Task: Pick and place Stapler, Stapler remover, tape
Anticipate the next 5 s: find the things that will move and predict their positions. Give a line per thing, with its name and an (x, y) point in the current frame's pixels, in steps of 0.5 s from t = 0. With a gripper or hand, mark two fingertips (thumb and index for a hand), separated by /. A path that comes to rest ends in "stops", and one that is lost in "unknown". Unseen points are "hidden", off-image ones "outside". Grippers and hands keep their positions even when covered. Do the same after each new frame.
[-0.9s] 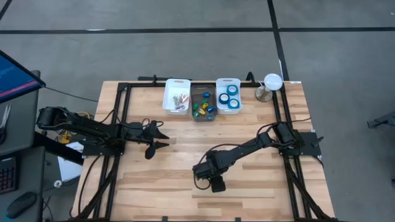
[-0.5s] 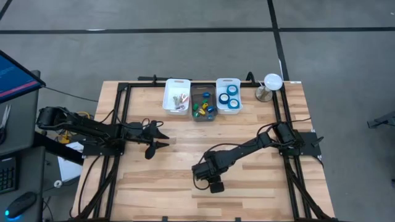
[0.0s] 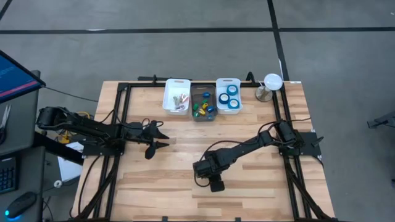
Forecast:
green stapler: hidden hidden hidden hidden hidden (199, 101) (200, 104) (201, 109) (202, 111) stops
robot's left gripper: (169, 139)/(169, 145) (169, 139)/(169, 145) (169, 139)/(169, 145) (169, 139)/(169, 145) (169, 139)/(169, 145) (169, 139)/(169, 145) (169, 139)/(169, 145) (169, 139)/(169, 145) (169, 139)/(169, 145) (168, 143)/(165, 149) (143, 141)/(138, 148)
robot's right gripper: (212, 180)/(211, 175) (212, 177)/(212, 175) (210, 172)/(209, 170) (206, 151)/(206, 149) (205, 120)/(204, 118) (202, 103)/(202, 101) (204, 107)/(204, 105) (205, 111)/(206, 106) (211, 111)/(213, 104) (216, 122)/(217, 114) (228, 115)/(231, 106)

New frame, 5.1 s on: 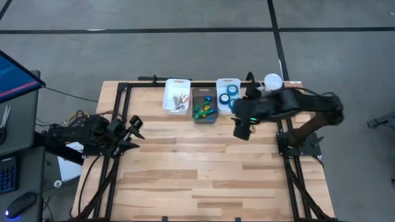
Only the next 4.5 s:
human hand: outside outside outside outside outside outside outside (4, 202)/(14, 195) (9, 201)/(22, 194) (9, 202)/(23, 195)
robot's right gripper: (232, 117)/(236, 107) (244, 143)/(242, 132) (250, 138)/(248, 129) (248, 142)/(246, 133) stops

